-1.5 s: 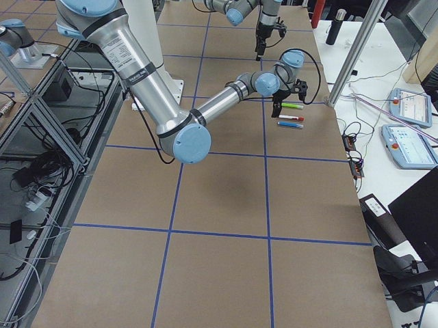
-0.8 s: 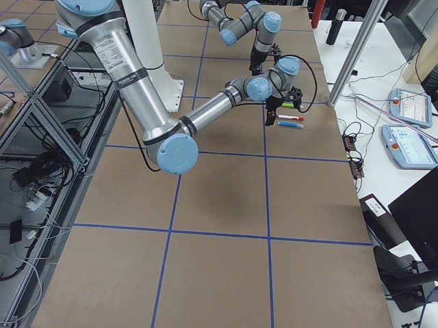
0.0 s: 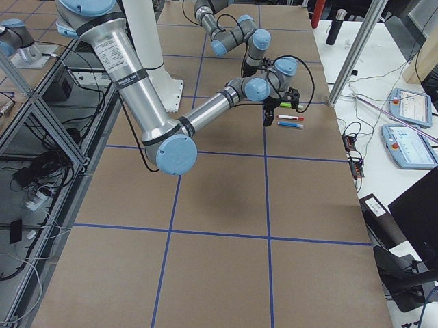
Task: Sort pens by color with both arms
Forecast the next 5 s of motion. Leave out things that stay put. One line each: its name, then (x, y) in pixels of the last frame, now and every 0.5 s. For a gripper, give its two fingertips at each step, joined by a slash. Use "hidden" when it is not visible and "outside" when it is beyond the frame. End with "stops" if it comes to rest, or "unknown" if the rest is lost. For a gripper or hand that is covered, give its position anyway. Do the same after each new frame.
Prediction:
robot's left gripper: (243, 81)/(242, 91) (240, 84)/(240, 92) (239, 86)/(239, 91) (238, 87)/(238, 91) (238, 88)/(238, 90) (238, 84)/(238, 86) (244, 69)/(244, 71) (258, 55)/(258, 56) (274, 54)/(274, 54) (295, 57)/(295, 58) (302, 64)/(302, 64)

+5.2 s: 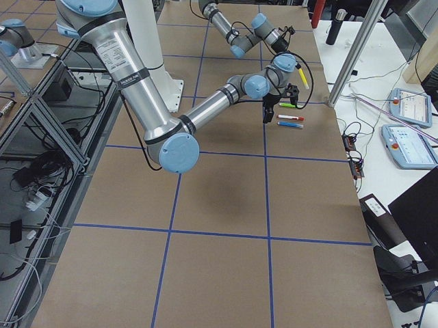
yellow highlighter pen: (303, 77) (293, 81) (288, 92) (285, 98) (285, 98) hidden hidden hidden (285, 98) stops
robot's left gripper: (299, 69)/(299, 70) (291, 76)/(291, 77) (290, 79)/(290, 79) (290, 79)/(290, 81) (288, 78)/(288, 82) (282, 67)/(280, 74) (274, 33)/(270, 41) outside/(272, 6) outside outside outside
robot's right gripper: (264, 107)/(264, 122) (264, 108)/(264, 123) (264, 109)/(265, 124) (264, 109)/(265, 124) (264, 109)/(265, 124) (268, 108)/(269, 123) (274, 119)/(277, 135) (268, 162)/(276, 181) (249, 209)/(257, 233) (236, 224)/(242, 250) (239, 222)/(242, 248)

